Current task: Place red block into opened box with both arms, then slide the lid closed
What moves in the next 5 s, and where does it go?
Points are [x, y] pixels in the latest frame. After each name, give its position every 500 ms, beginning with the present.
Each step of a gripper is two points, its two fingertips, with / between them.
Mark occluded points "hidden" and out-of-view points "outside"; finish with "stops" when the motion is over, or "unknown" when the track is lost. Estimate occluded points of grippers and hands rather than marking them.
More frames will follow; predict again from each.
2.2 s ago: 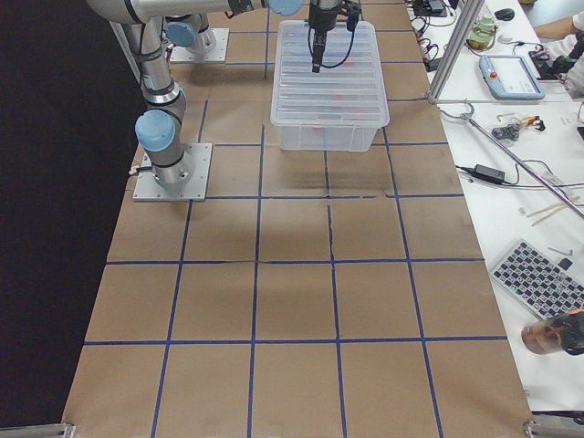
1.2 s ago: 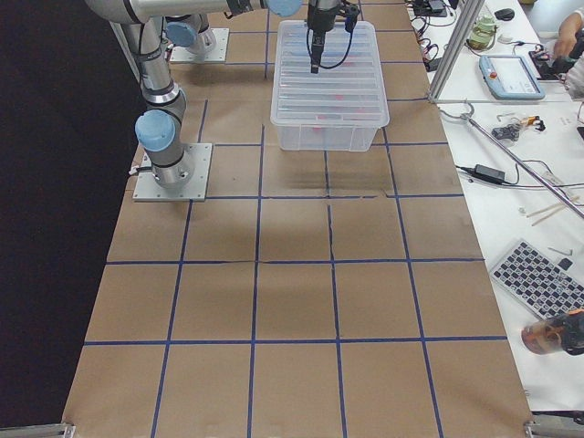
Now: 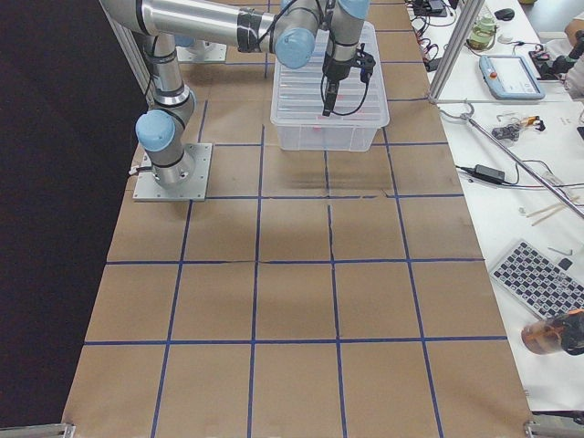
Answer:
clear plastic box lid: [329, 74] [329, 74] [329, 75] [329, 78] [329, 80] [329, 85] [329, 92] [329, 98] [329, 103] [330, 108] [330, 112]
robot's left gripper: outside outside outside outside outside outside outside outside [326, 11]/[308, 12] [328, 29]/[310, 29] [330, 38]/[313, 37]
robot's right gripper: [328, 96]/[326, 116] [326, 114]/[323, 133] [322, 119]/[319, 138] [320, 124]/[318, 142] [319, 128]/[318, 146] [319, 136]/[320, 155] [321, 142]/[326, 160] [321, 151]/[327, 170] [321, 157]/[327, 177] [321, 164]/[328, 184] [321, 169]/[329, 189]

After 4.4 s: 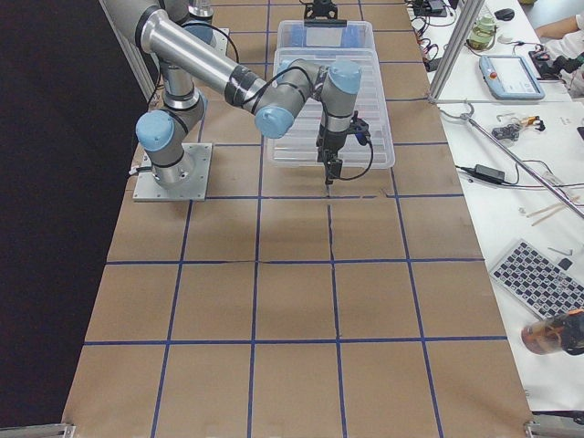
robot's left gripper: [328, 26]/[310, 26] [330, 37]/[312, 37] [328, 37]/[316, 37] [326, 35]/[319, 35] [322, 14]/[315, 13] [319, 3]/[311, 3] [317, 19]/[309, 19] [317, 35]/[310, 35] [320, 50]/[313, 49] [320, 60]/[313, 59] [325, 58]/[308, 56]
robot's right gripper: [321, 163]/[328, 183] [321, 168]/[329, 189] [326, 164]/[333, 184] [334, 132]/[339, 151] [329, 88]/[328, 107] [324, 58]/[320, 76] [322, 53]/[319, 72] stops

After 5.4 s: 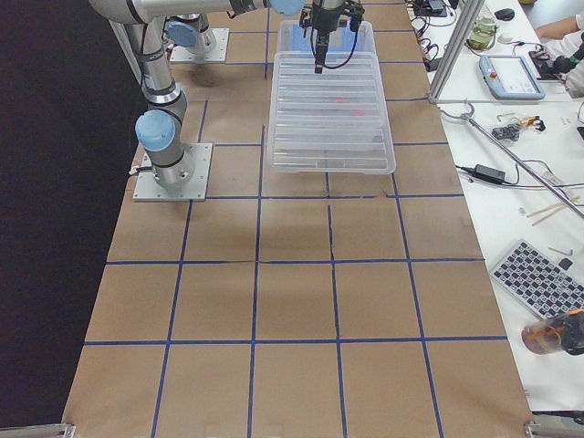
robot's left gripper: [326, 45]/[306, 42] [320, 17]/[299, 14] [319, 2]/[298, 3] outside outside stops
robot's right gripper: [320, 55]/[318, 73] [321, 55]/[318, 73] [321, 56]/[320, 74] [326, 78]/[328, 98] [334, 124]/[338, 147] [336, 166]/[339, 191] [322, 183]/[323, 207] [317, 182]/[317, 206] [313, 178]/[312, 202] [314, 171]/[315, 195] [315, 164]/[315, 187]

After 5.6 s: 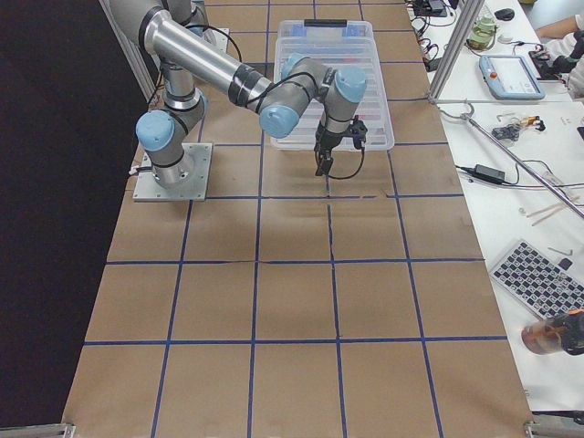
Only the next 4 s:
clear plastic box lid: [330, 94] [330, 84] [330, 79] stops
robot's right gripper: [317, 153]/[318, 176] [319, 142]/[320, 164] [319, 136]/[319, 158] [319, 131]/[320, 153] [321, 131]/[323, 153] [331, 124]/[335, 145] [329, 90]/[331, 111] [325, 57]/[324, 76] [322, 50]/[320, 68]

